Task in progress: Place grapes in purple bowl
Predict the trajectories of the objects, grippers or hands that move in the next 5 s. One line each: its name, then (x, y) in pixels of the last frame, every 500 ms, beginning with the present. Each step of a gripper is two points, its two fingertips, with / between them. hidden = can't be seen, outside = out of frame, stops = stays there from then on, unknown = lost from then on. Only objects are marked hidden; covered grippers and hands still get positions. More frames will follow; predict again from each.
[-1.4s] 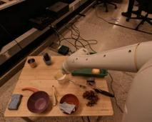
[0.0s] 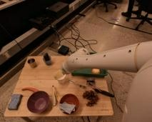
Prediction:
robot's right gripper: (55, 77)/(66, 65) (55, 77)/(66, 65) (57, 76)/(69, 65) (71, 78)/(83, 68) (76, 86)/(88, 76) (78, 95)/(89, 83) (83, 100)/(95, 88) (87, 99)/(99, 89) (87, 98)/(99, 88) (85, 98)/(96, 89) (86, 95)/(91, 91)

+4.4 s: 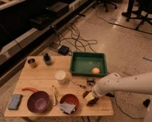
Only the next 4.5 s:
bunch of dark red grapes: (91, 98) (91, 98) (90, 98) (89, 91) (82, 77) (65, 68) (48, 72) (38, 82) (35, 90) (33, 98)
robot's right gripper: (85, 98)/(97, 88) (86, 96)/(92, 90) (87, 93)/(88, 92) (87, 86)/(88, 85) (83, 70)/(84, 70) (67, 61)/(67, 61) (44, 65)/(44, 65) (35, 78)/(35, 77) (34, 86)/(35, 83) (26, 100)/(29, 87)

